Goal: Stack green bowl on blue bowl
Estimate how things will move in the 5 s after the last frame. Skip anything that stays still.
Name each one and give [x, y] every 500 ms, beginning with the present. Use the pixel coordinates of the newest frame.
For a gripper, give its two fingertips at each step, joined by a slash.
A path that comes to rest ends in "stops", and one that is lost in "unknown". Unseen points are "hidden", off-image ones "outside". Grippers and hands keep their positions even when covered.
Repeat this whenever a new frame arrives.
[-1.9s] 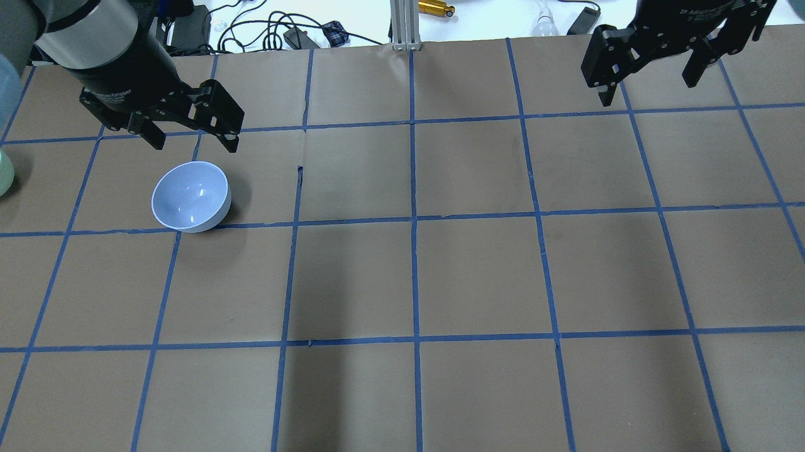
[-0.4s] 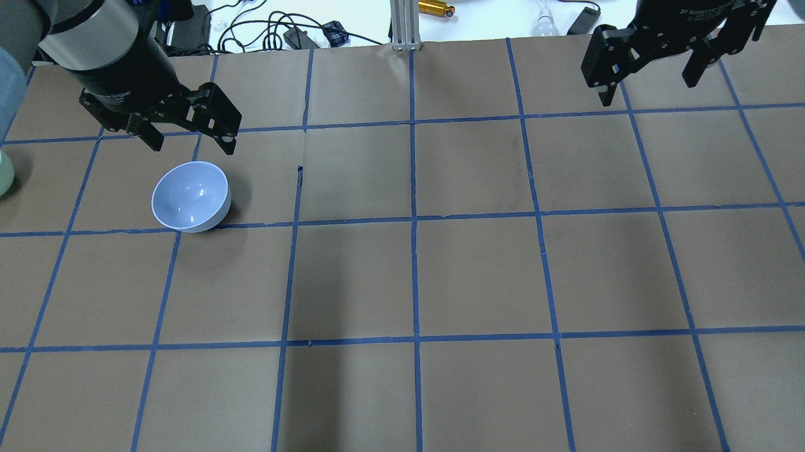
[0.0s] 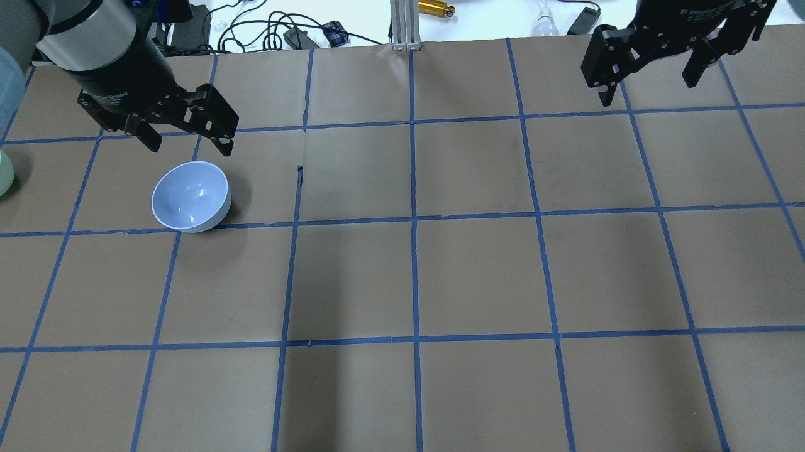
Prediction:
green bowl: [4, 173] [4, 173] [4, 173] [4, 173] [4, 173] [4, 173] [4, 173] [4, 173] [3, 176] [13, 170] [38, 150]
robot's left gripper: [161, 146]/[226, 150] [84, 152]/[139, 164] [4, 163]/[42, 185] outside outside outside outside outside outside outside outside

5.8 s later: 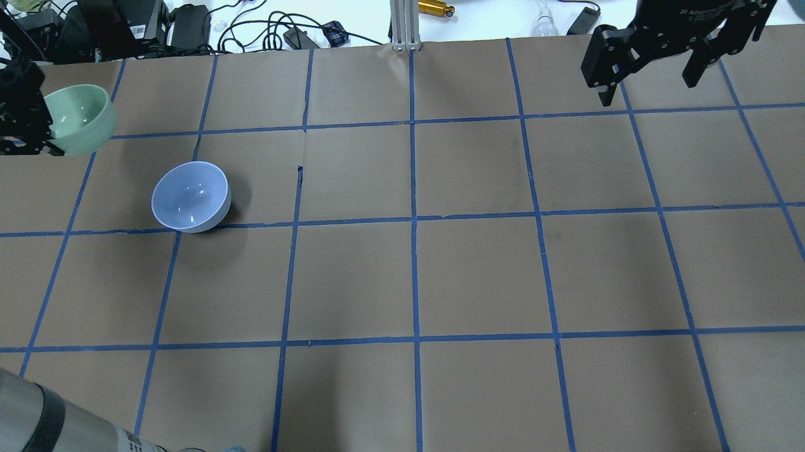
green bowl: [78, 119] [129, 140] [178, 160] [185, 175] [186, 182] [188, 189] [188, 195] stops
robot's left gripper: [61, 152]/[60, 154] [141, 172]/[140, 174] [166, 197]/[166, 200] [175, 212]/[174, 214] [176, 214]/[175, 218] [172, 191]/[166, 224] [173, 148]/[174, 195] [188, 142]/[214, 183] [169, 173]/[226, 185] [172, 182]/[237, 178] [170, 168]/[235, 166]

